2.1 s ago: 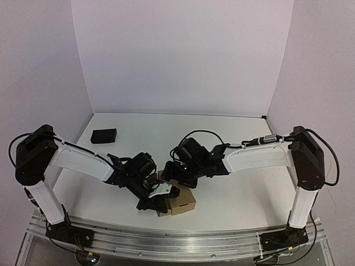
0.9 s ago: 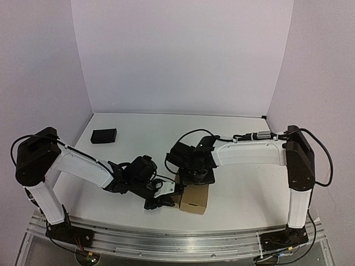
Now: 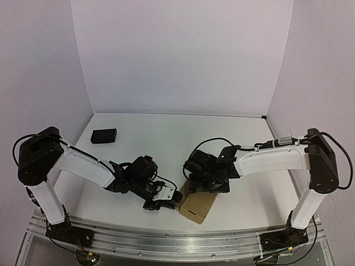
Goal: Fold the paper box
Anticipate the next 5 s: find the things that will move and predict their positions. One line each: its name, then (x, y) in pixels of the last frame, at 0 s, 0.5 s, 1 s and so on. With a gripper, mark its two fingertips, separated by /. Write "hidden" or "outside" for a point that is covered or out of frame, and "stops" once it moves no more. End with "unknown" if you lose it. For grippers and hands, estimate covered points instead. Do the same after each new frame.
brown cardboard box: (199, 199) (196, 196) (185, 190) (178, 189) (174, 189) (175, 191) (172, 197) (162, 199) (168, 199) (165, 196) (158, 196)
robot's left gripper: (175, 207)/(174, 208) (177, 208)/(177, 208) (169, 183)/(167, 191) (152, 165)/(154, 172) (157, 172)/(157, 172) (155, 176)/(155, 176) (139, 181)/(137, 188) (145, 167)/(139, 180) (154, 181)/(149, 192) (152, 181)/(148, 191) (145, 183)/(143, 192)
robot's right gripper: (194, 188)/(217, 188) (186, 181)/(209, 180) (175, 177)/(196, 173) (168, 178)/(187, 171) (165, 179)/(183, 171) (164, 181)/(180, 170) (161, 196)/(164, 176) (153, 202)/(148, 180) (157, 198)/(156, 173) (189, 183)/(207, 174) (176, 188)/(191, 192)

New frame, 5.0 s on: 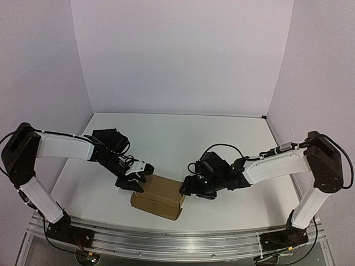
brown cardboard box: (159, 197) (153, 187) (151, 181) (152, 179) (152, 181) stops
robot's left gripper: (145, 182)/(143, 192) (155, 173)/(151, 189) (156, 163)/(157, 183) (157, 166)/(158, 179) (157, 168)/(157, 181) (157, 171)/(157, 184) stops
robot's right gripper: (181, 191)/(196, 194) (169, 174)/(179, 178) (164, 169)/(174, 171) (173, 163)/(186, 166) (183, 198)/(189, 200) (172, 195)/(175, 197) (168, 195)/(174, 196) (171, 187)/(177, 189) (185, 195)/(185, 195) (173, 197)/(173, 197) (173, 196)/(174, 196)

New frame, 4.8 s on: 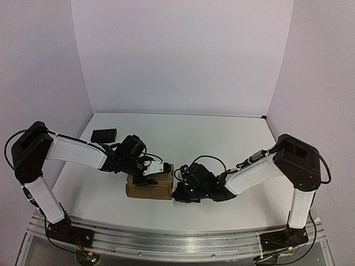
robot's left gripper: (156, 171)/(156, 184) (156, 171)/(156, 184) (156, 171)/(156, 184) (156, 171)/(156, 184) (157, 172)/(156, 185) (158, 172)/(156, 186) (158, 173)/(156, 186) (158, 173)/(156, 186) (158, 172)/(156, 186) (157, 172)/(155, 187) (153, 184)/(142, 204)
robot's right gripper: (173, 195)/(173, 195) (172, 198)/(174, 198) (173, 197)/(177, 196) (171, 194)/(171, 193) (175, 192)/(175, 192) (174, 191)/(180, 192) (177, 197)/(182, 198) (175, 198)/(176, 198) (174, 196)/(175, 196) (172, 196)/(172, 196) (170, 192)/(170, 192)

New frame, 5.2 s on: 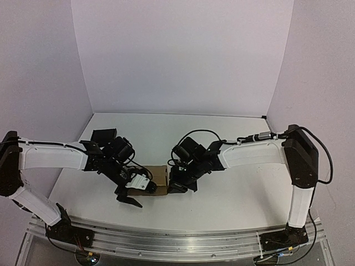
brown cardboard box: (146, 180) (149, 168) (148, 164) (142, 167) (145, 167) (147, 171) (148, 181) (155, 182) (151, 175) (146, 172) (145, 172)
robot's left gripper: (151, 187)/(141, 207) (148, 189)/(145, 197) (147, 181)/(143, 192) (149, 173)/(142, 195) (146, 178)/(144, 184) (140, 183)/(140, 183) (132, 188)/(132, 188) (155, 172)/(154, 173) (173, 158)/(169, 164) (174, 138)/(166, 158) (131, 134)/(146, 145)
robot's right gripper: (169, 192)/(169, 192) (164, 187)/(164, 187) (164, 186)/(164, 186) (164, 182)/(164, 182) (164, 181)/(164, 181) (170, 164)/(181, 171) (162, 164)/(175, 168) (161, 177)/(170, 181) (165, 181)/(174, 187) (183, 183)/(193, 187) (166, 168)/(179, 175)

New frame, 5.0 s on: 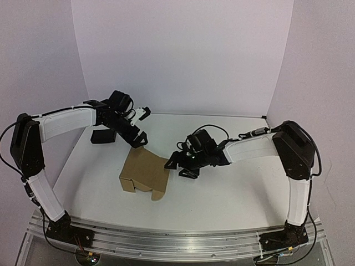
brown cardboard box: (145, 172) (146, 172) (153, 169) (170, 170) (153, 178) (154, 182) (157, 185) (157, 185) (158, 184) (161, 185) (163, 183)
robot's left gripper: (132, 131)/(146, 143) (126, 149)/(144, 152) (128, 138)/(145, 141) (132, 138)/(148, 141) (131, 158)/(146, 159) (129, 167)/(142, 169) (134, 157)/(140, 167) (138, 178)/(128, 201) (143, 186)/(132, 208) (148, 184)/(135, 206) (155, 182)/(141, 200)
robot's right gripper: (166, 167)/(180, 174) (160, 172)/(163, 175) (169, 164)/(170, 165) (188, 161)/(189, 161) (162, 166)/(162, 166) (159, 174)/(168, 178) (173, 178)/(186, 169) (160, 212)/(164, 190) (164, 204)/(167, 189) (171, 203)/(171, 196) (174, 204)/(178, 189)

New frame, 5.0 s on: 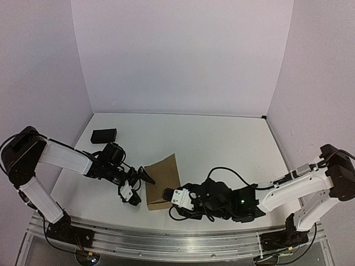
brown cardboard box: (163, 183) (169, 182) (169, 185) (169, 186) (170, 181) (168, 179) stops
robot's left gripper: (155, 182)/(141, 200) (162, 179)/(148, 195) (162, 183)/(148, 197) (161, 184)/(148, 199) (163, 183)/(150, 199) (160, 181)/(149, 198) (158, 183)/(150, 197) (157, 185)/(151, 196) stops
robot's right gripper: (174, 204)/(178, 189) (196, 197)/(205, 188) (190, 199)/(195, 192) (187, 202)/(190, 199) (181, 198)/(182, 198) (177, 198)/(178, 197) (171, 201)/(172, 198) (182, 204)/(188, 194) (168, 200)/(175, 183) (171, 202)/(175, 189) (170, 200)/(173, 188)

